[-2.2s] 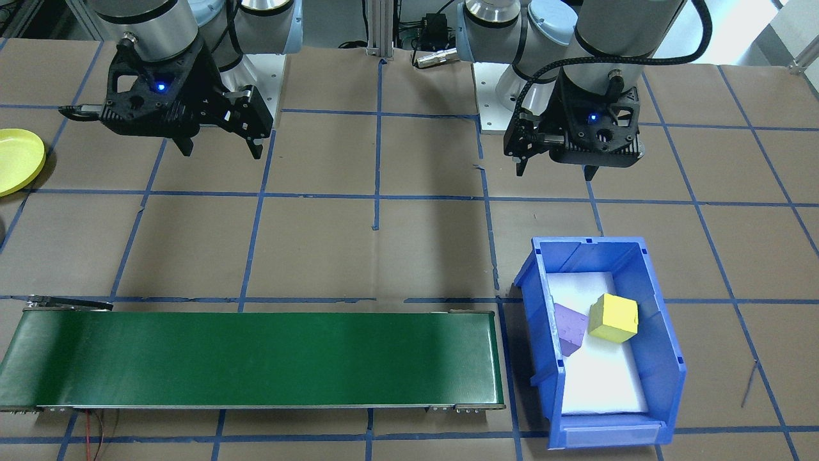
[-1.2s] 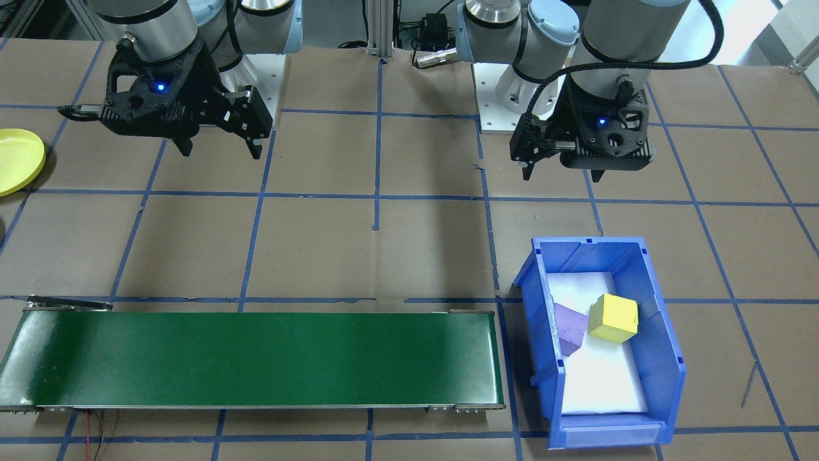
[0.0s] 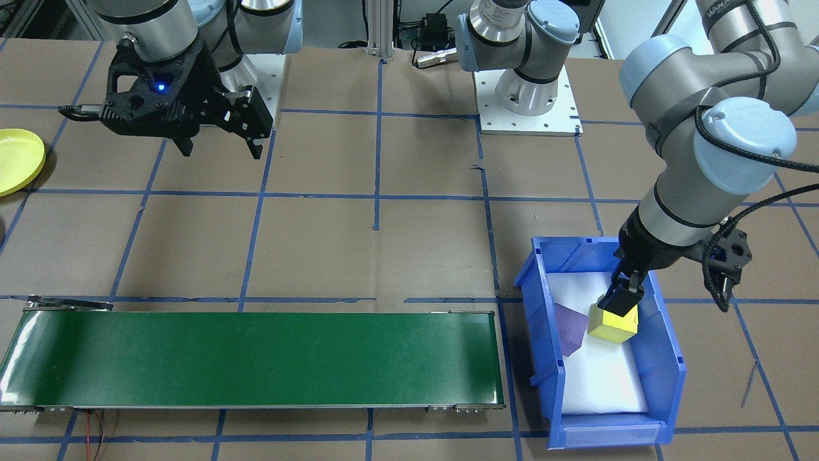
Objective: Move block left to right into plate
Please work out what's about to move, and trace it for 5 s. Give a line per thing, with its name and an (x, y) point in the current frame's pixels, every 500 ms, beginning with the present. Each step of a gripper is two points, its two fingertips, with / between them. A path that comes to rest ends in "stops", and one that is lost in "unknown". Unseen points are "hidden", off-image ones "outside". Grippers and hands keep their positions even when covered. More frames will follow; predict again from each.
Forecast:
purple block: (567, 329) (567, 329) (567, 329) (567, 329) (567, 329) (575, 322) (588, 310) (592, 301) (544, 312) (496, 323) (452, 333)
robot's left gripper: (620, 261)/(606, 308) (598, 289)/(603, 340) (581, 292)/(587, 341) (575, 303)/(581, 351) (569, 303)/(572, 348) (561, 316)/(561, 330) (581, 310)/(581, 322) (599, 290)/(598, 304) (524, 316)/(515, 327) (485, 318)/(457, 327) (481, 323)/(435, 326)

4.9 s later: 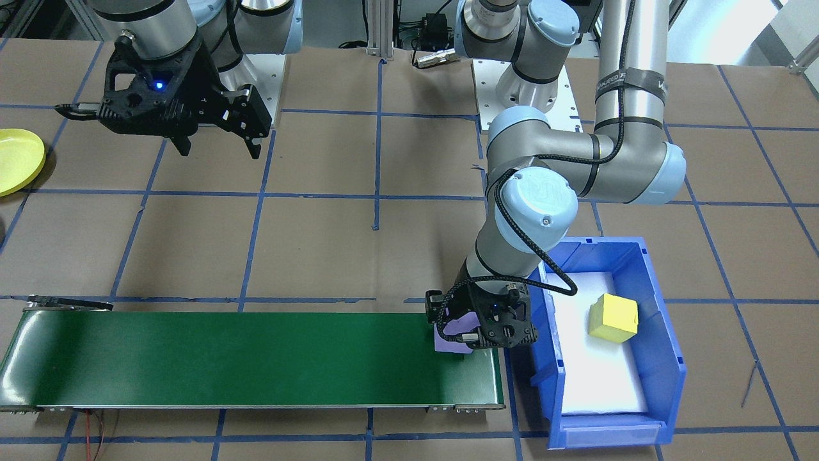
purple block: (454, 333) (436, 332) (418, 332) (399, 332) (379, 333) (359, 333) (339, 333) (318, 333) (297, 333) (277, 333) (255, 333)
yellow block: (613, 318) (613, 318) (613, 318) (613, 318) (613, 318) (613, 318) (613, 318) (608, 319) (574, 332) (541, 345) (482, 348)
robot's left gripper: (482, 322)/(436, 326) (489, 327)/(439, 330) (563, 288)/(513, 306) (613, 261)/(594, 304) (606, 282)/(615, 332) (614, 288)/(623, 337) (611, 291)/(616, 338) (605, 309)/(606, 321) (615, 318)/(615, 328) (561, 324)/(557, 334) (464, 343)/(458, 356)

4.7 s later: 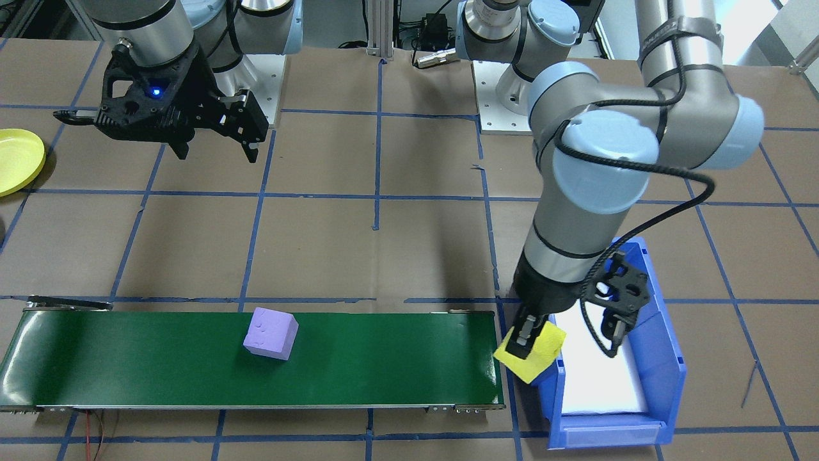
purple block: (270, 333) (248, 333) (228, 333) (208, 333) (188, 333) (166, 333) (144, 334) (122, 334) (96, 333) (75, 330) (56, 326)
yellow block: (530, 350) (459, 347) (438, 345) (424, 342) (409, 340) (388, 339) (367, 339) (346, 339) (326, 339) (305, 339) (283, 339)
robot's left gripper: (524, 334)/(520, 344) (451, 337)/(443, 353) (449, 311)/(429, 356) (454, 309)/(433, 354) (515, 292)/(489, 336) (590, 273)/(545, 303) (601, 222)/(542, 233) (588, 213)/(528, 221) (574, 211)/(514, 218) stops
robot's right gripper: (252, 156)/(187, 154) (229, 167)/(165, 161) (190, 193)/(130, 182) (166, 210)/(107, 198) (134, 245)/(74, 236) (133, 287)/(74, 281) (139, 301)/(82, 295) (144, 318)/(88, 312) (125, 318)/(70, 312) (95, 321)/(45, 313) (80, 334)/(65, 334)

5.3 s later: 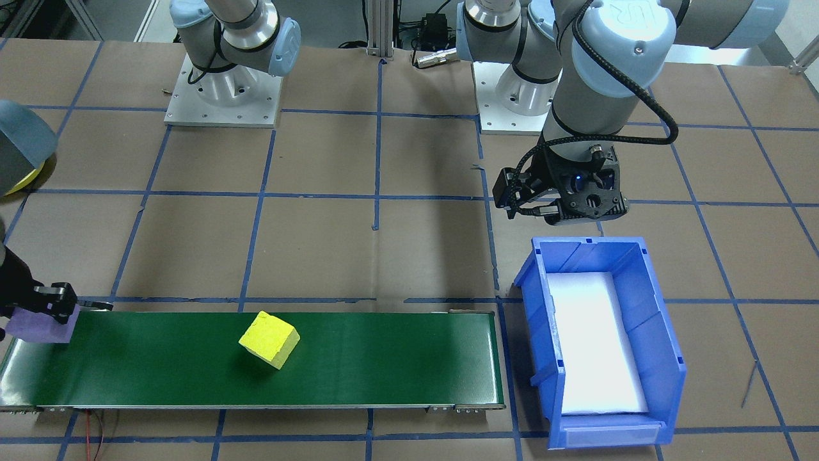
yellow block: (269, 339) (249, 339) (229, 339) (208, 339) (187, 339) (166, 339) (145, 339) (123, 339) (101, 338) (82, 338) (62, 338)
robot's left gripper: (571, 207)/(513, 214) (570, 211)/(511, 218) (549, 209)/(490, 212) (545, 208)/(486, 211) (544, 210)/(486, 213) (546, 210)/(487, 214) (546, 210)/(488, 214) (545, 209)/(487, 213) (538, 207)/(481, 212) stops
robot's right gripper: (57, 321)/(43, 321) outside outside outside outside outside outside outside (6, 274)/outside (57, 310)/(5, 301) (54, 345)/(9, 330)

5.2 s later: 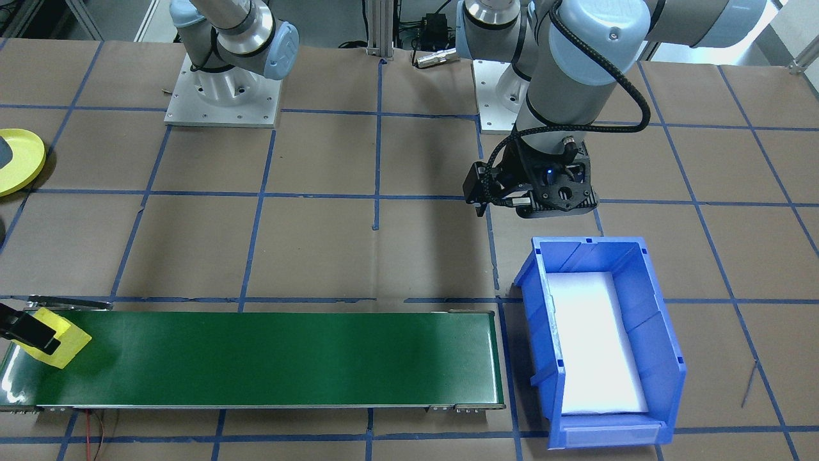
yellow block: (54, 338) (43, 343) (27, 284) (10, 218) (0, 172) (0, 151) (1, 141) stops
robot's right gripper: (55, 349)/(12, 332) (55, 340)/(46, 337) (36, 314)/(26, 311) outside outside outside outside outside outside outside outside

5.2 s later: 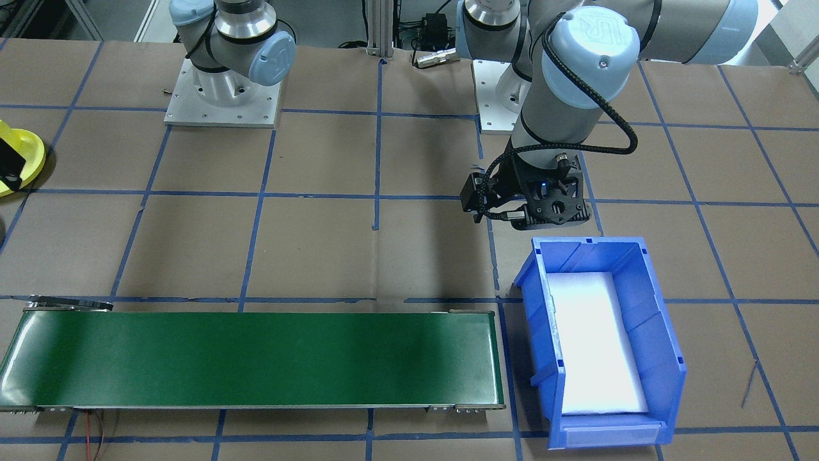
robot's left gripper: (534, 213)/(478, 218) (536, 212)/(479, 217) (541, 209)/(483, 214) (548, 206)/(489, 212) (559, 198)/(497, 204) (558, 192)/(495, 199) stops
robot's right gripper: (16, 186)/outside (111, 187)/(47, 183) (212, 137)/(147, 137) (219, 164)/(153, 161) (212, 171)/(148, 167) (211, 167)/(146, 162) stops

